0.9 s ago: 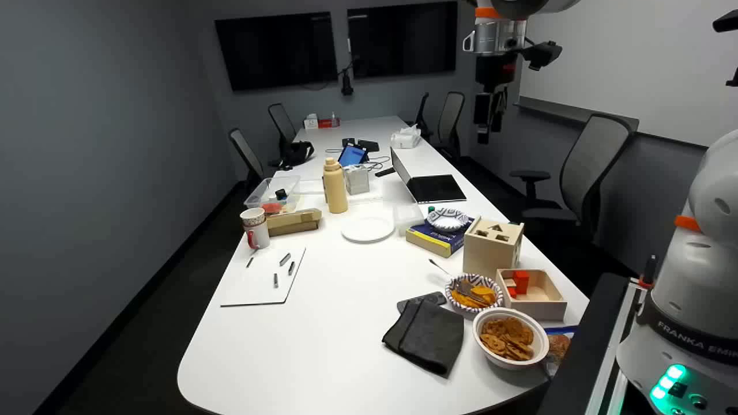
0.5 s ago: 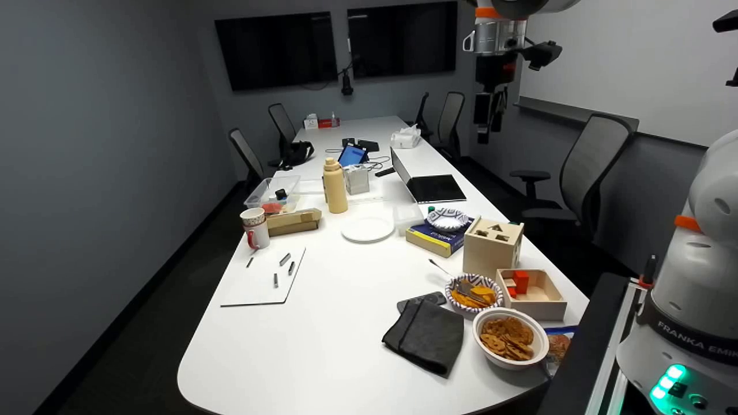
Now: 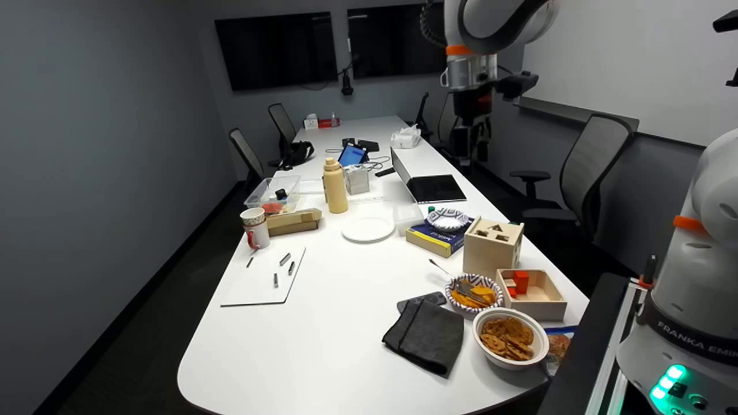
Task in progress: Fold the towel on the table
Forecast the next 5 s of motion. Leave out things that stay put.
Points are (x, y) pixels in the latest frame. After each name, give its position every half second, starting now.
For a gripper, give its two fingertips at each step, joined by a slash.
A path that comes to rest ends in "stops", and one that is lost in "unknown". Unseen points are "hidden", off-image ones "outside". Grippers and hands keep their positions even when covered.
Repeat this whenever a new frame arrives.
gripper: (483, 161)/(469, 175) (471, 242)/(448, 258) (471, 289)/(442, 300) (472, 309)/(440, 317) (472, 311)/(440, 319) (465, 311)/(435, 317) (466, 317)/(435, 322) (464, 322)/(436, 326) (457, 324)/(446, 326) (452, 320)/(450, 320) (462, 315)/(460, 316)

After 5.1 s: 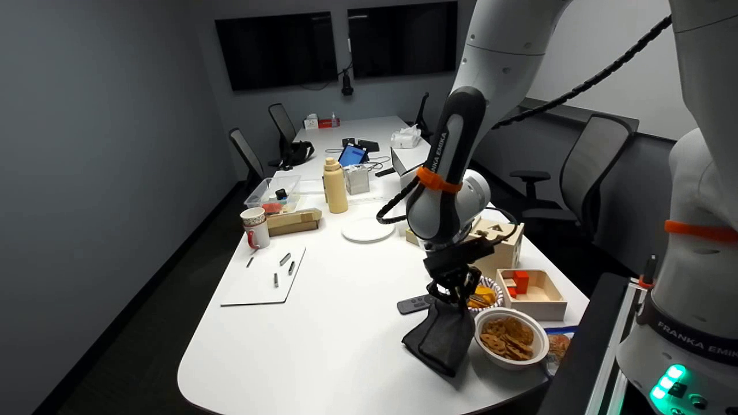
gripper: (465, 312)/(463, 313) (452, 297)/(451, 298) (443, 307)/(442, 307) (437, 318)/(435, 319) (427, 320)/(425, 321) (419, 325)/(418, 326) (422, 327)/(414, 333) (419, 321)/(398, 335) (410, 323)/(391, 334) (403, 325)/(388, 332) (391, 307)/(378, 313)

